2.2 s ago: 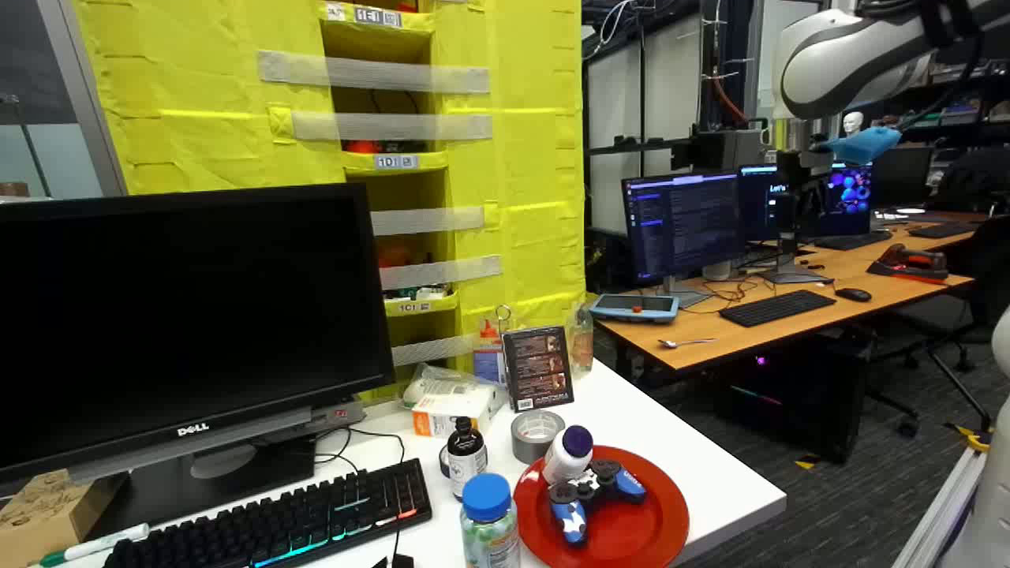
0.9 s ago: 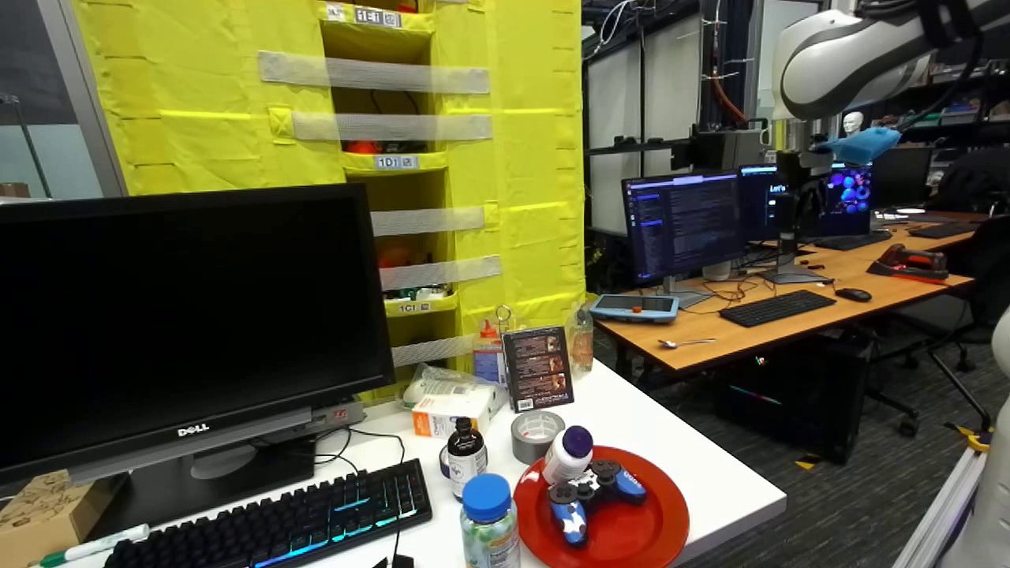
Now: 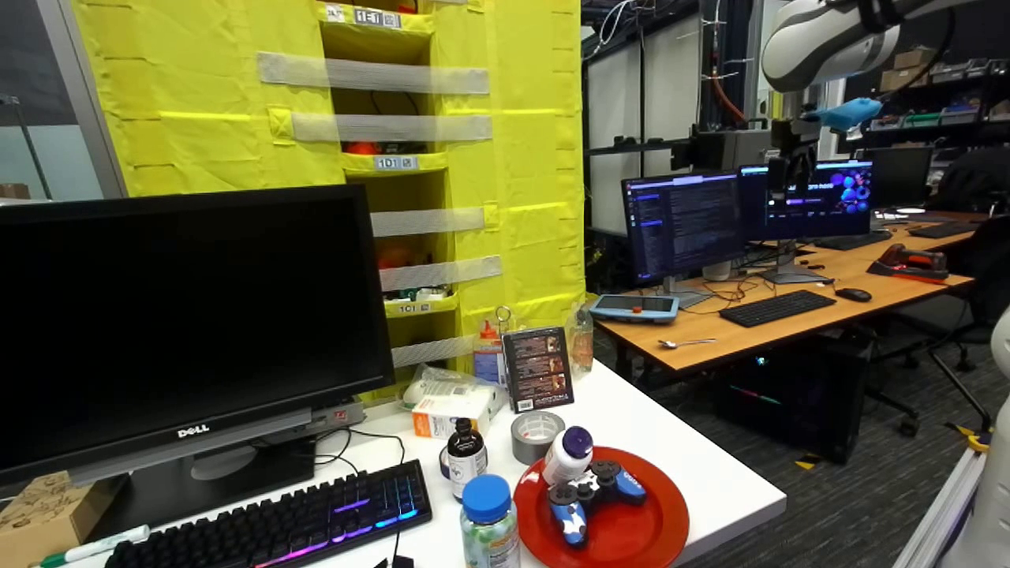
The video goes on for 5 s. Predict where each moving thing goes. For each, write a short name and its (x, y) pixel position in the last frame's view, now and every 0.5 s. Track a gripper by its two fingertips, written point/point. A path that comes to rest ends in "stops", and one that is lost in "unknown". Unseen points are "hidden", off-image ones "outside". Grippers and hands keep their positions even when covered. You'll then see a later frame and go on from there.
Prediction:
gripper: (798, 202)/(778, 215) (783, 191)/(763, 200) (793, 211)/(776, 218) (826, 212)/(811, 221) (812, 207)/(806, 219) (794, 192)/(799, 208) (786, 184)/(794, 202) stops

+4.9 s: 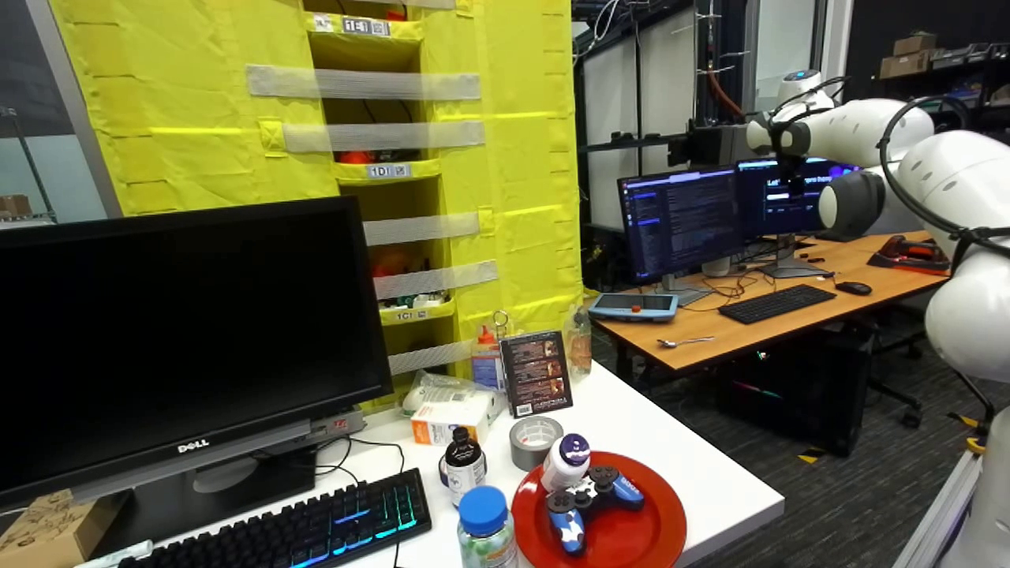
gripper: (785, 186)/(794, 204) (763, 207)/(773, 222) (738, 218)/(754, 229) (732, 231)/(751, 241) (723, 246)/(742, 255) (715, 265)/(735, 273) (711, 280)/(730, 289) (705, 288)/(724, 297) (706, 288)/(724, 297) (705, 290)/(724, 299) (694, 301)/(713, 309)

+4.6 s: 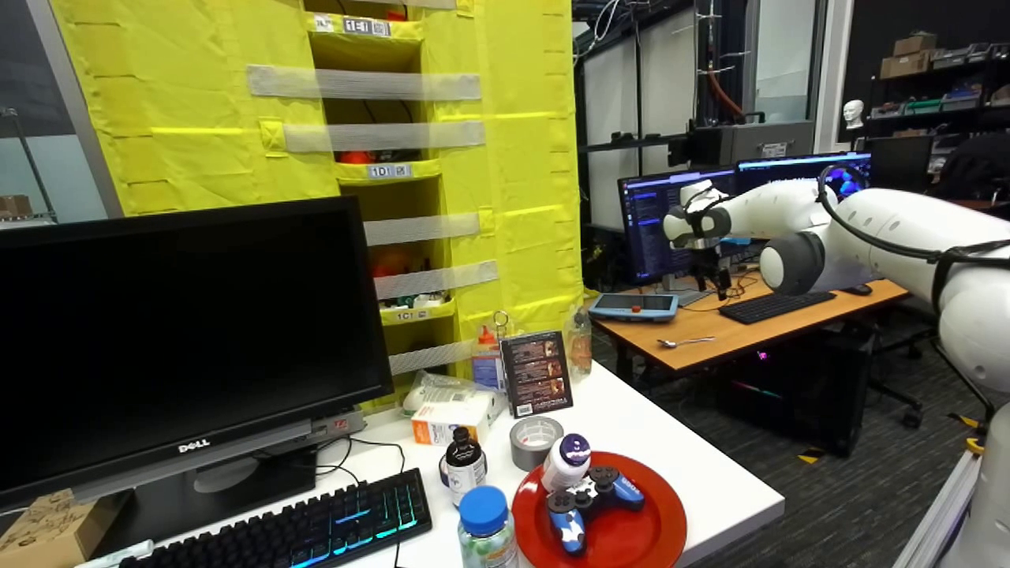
gripper: (704, 292)/(723, 301) (691, 303)/(712, 311) (688, 314)/(709, 321) (685, 331)/(706, 337) (681, 330)/(703, 337) (680, 343)/(702, 350) (677, 343)/(698, 350) (676, 337)/(697, 346) (674, 331)/(695, 340) stops

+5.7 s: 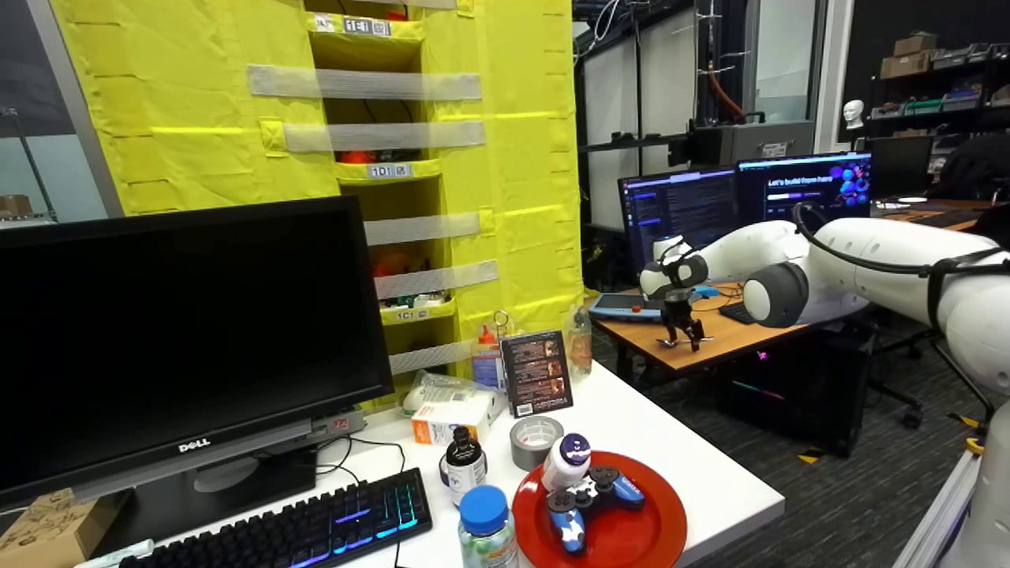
metal spoon: (682, 342) (682, 343) (683, 344) (685, 341) (689, 335) (693, 330) (692, 327) (680, 324) (675, 327) (700, 321) (692, 323)
gripper: (675, 341)/(695, 351) (676, 343)/(692, 351) (681, 346)/(685, 348) (682, 346)/(684, 347) (686, 343)/(687, 344) (691, 334)/(693, 335) (692, 330)/(694, 331) (680, 326)/(682, 326) (669, 330)/(672, 330) (701, 323)/(703, 324) (695, 325)/(696, 326)

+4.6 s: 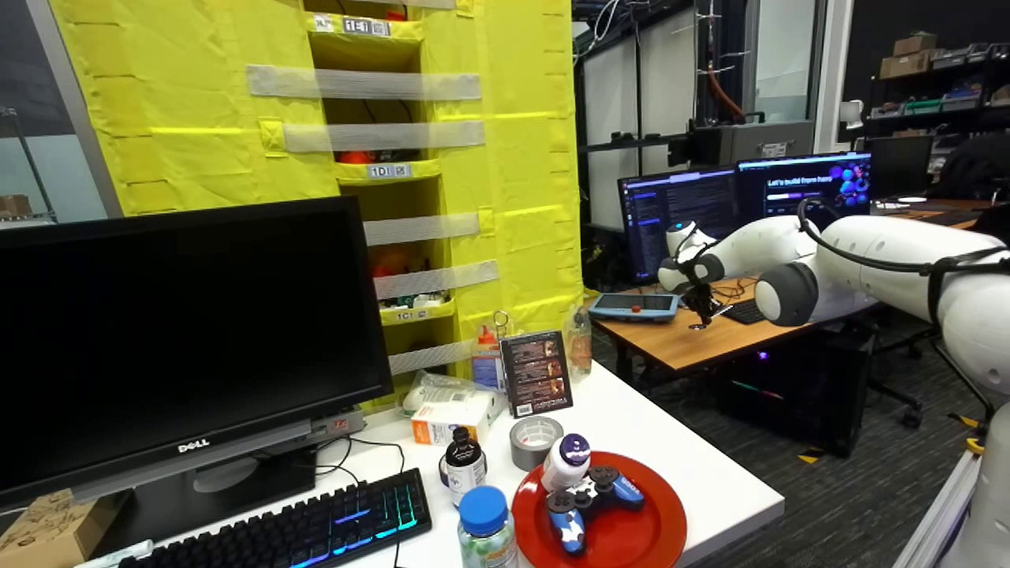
metal spoon: (707, 319) (688, 325) (660, 339) (648, 345) (642, 347) (643, 347) (645, 346) (648, 346) (650, 346) (701, 337) (728, 334)
gripper: (706, 323)/(709, 323) (687, 327)/(689, 328) (657, 341)/(659, 342) (644, 348)/(646, 348) (639, 350)/(640, 352) (636, 347)/(637, 348) (638, 346)/(639, 348) (638, 346)/(639, 348) (640, 346)/(641, 347) (693, 339)/(694, 340) (731, 335)/(733, 337)

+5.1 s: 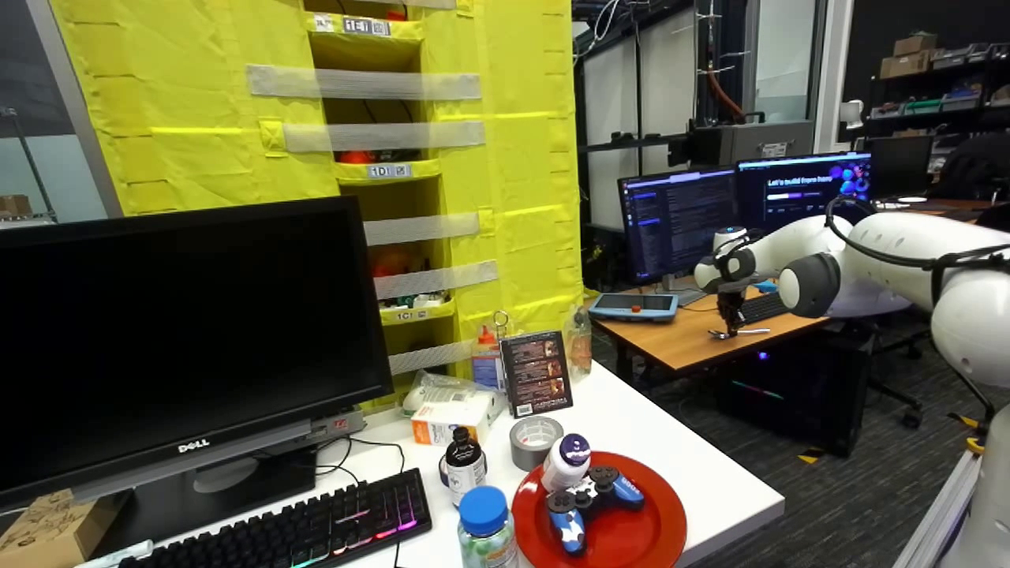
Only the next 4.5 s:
metal spoon: (735, 333) (737, 333) (732, 330) (728, 326) (724, 323) (720, 321) (711, 324) stops
gripper: (732, 336)/(733, 337) (734, 334)/(735, 335) (729, 332)/(731, 334) (730, 327)/(732, 328) (728, 325)/(730, 326) (716, 323)/(718, 324) (711, 323)/(713, 324) stops

